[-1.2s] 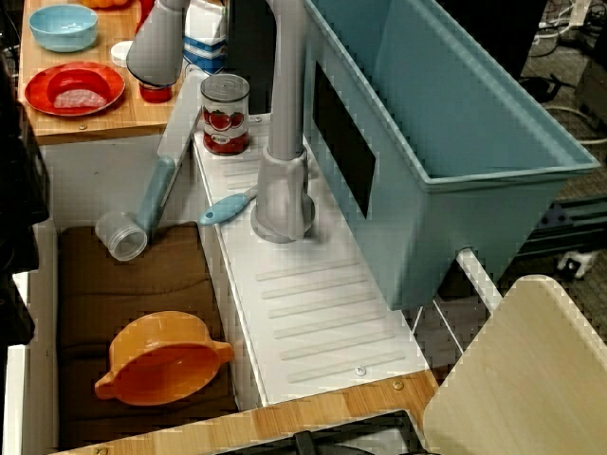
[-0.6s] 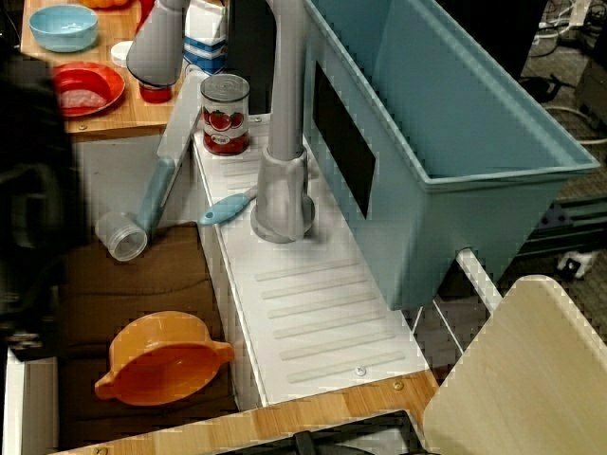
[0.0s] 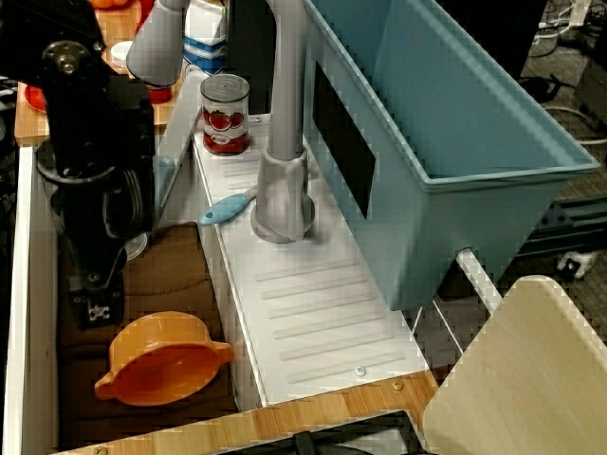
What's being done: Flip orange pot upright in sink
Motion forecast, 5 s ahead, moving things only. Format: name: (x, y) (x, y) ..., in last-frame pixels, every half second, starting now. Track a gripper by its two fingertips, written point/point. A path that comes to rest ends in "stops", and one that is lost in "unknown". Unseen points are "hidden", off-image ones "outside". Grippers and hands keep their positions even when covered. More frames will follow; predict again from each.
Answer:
orange pot: (164, 359) (164, 359) (164, 359) (164, 359) (164, 359) (165, 358) (167, 355) (169, 351) stops
black robot gripper: (100, 325)/(97, 260) (89, 344)/(87, 280) (110, 365)/(107, 301) (131, 385)/(126, 322) (147, 395)/(141, 345) (160, 396)/(153, 360) (164, 373)/(157, 344) (168, 351)/(161, 329) (173, 329)/(165, 313) (163, 325)/(143, 306) (150, 333)/(116, 288)

